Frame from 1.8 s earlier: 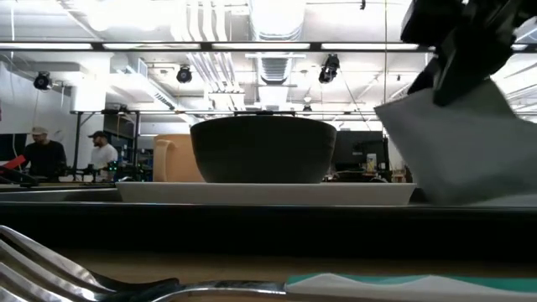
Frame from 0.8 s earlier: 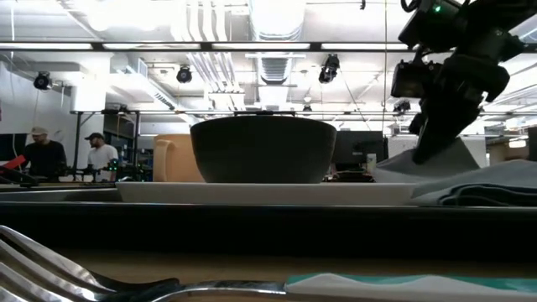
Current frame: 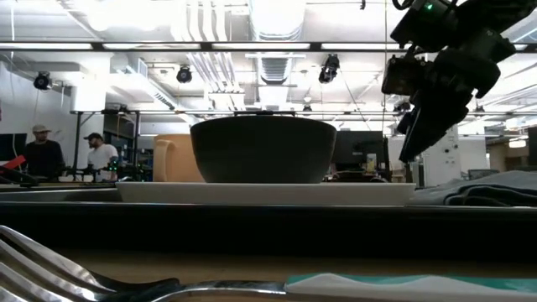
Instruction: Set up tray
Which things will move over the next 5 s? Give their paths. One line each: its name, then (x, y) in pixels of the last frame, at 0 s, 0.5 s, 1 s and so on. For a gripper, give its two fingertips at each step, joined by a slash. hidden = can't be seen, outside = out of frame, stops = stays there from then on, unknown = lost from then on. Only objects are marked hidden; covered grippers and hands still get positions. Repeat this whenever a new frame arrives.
fork with teal and white handle: (273, 285) (273, 285) (273, 285) (273, 285) (273, 285) (273, 285) (273, 285) (273, 285) (273, 285) (276, 286) (281, 193)
robot's right gripper: (404, 157)/(399, 163) (364, 91)/(364, 109) outside outside outside/(306, 5) outside/(273, 43) (35, 120)/(181, 177) outside/(265, 283) outside outside (365, 235)/(362, 233)

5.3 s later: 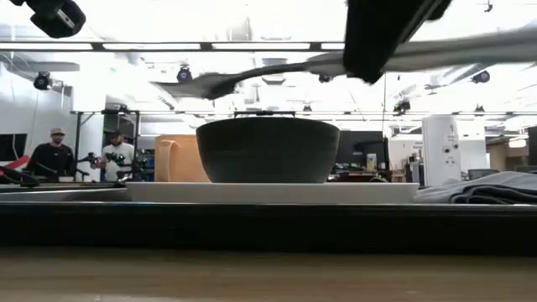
fork with teal and white handle: (357, 65) (351, 16) (357, 30) (414, 33) (427, 71) (423, 130) (421, 169) (418, 187) hidden hidden hidden
robot's right gripper: (357, 87)/(357, 89) (317, 28)/(318, 29) (321, 42)/(323, 43) (406, 13)/(407, 13) (400, 79)/(401, 80) (404, 137)/(406, 137) (405, 181)/(406, 181) (407, 194)/(422, 194) (411, 152)/(437, 155) outside outside

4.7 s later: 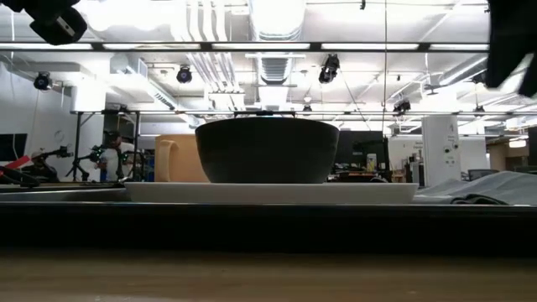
robot's right gripper: (501, 93)/(529, 101) outside outside outside outside outside outside outside outside outside outside

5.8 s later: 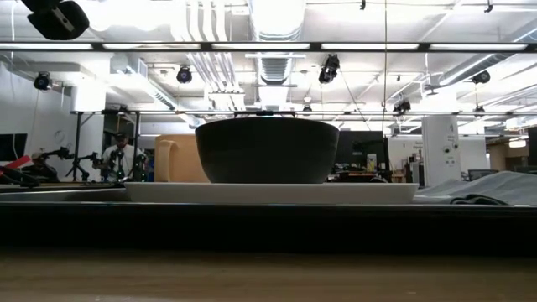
table knife: hidden hidden hidden hidden hidden (514, 106) (455, 110) (459, 151) (462, 191) (463, 198) (463, 199)
robot's right gripper: outside outside outside outside outside outside (438, 115)/(439, 115) (435, 159)/(436, 159) (443, 209)/(445, 210) (444, 197)/(446, 197) (458, 203)/(460, 203)

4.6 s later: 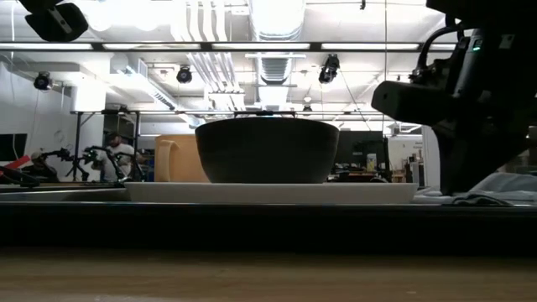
robot's right gripper: (447, 199)/(449, 199) (458, 204)/(460, 204) (449, 200)/(467, 201) (388, 95)/(399, 96) (323, 111)/(330, 111) (311, 159)/(316, 159) (295, 168)/(304, 167) (295, 174)/(306, 172) (298, 184)/(310, 182) (296, 188)/(308, 188) (297, 188)/(307, 188)

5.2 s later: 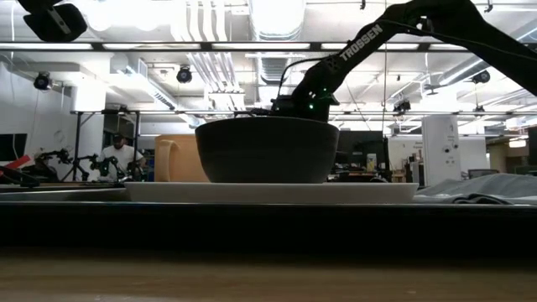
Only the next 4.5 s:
spoon with teal handle: hidden hidden hidden (381, 76) (451, 128) (473, 157) (477, 179) (480, 196) stops
robot's right gripper: (300, 192)/(311, 192) (305, 196)/(310, 197) (330, 154)/(333, 154) (366, 81)/(370, 82) (429, 137)/(434, 137) (456, 166)/(461, 166) (475, 193)/(480, 192) (472, 209)/(478, 209) (463, 206)/(484, 204) (449, 152)/(476, 149)

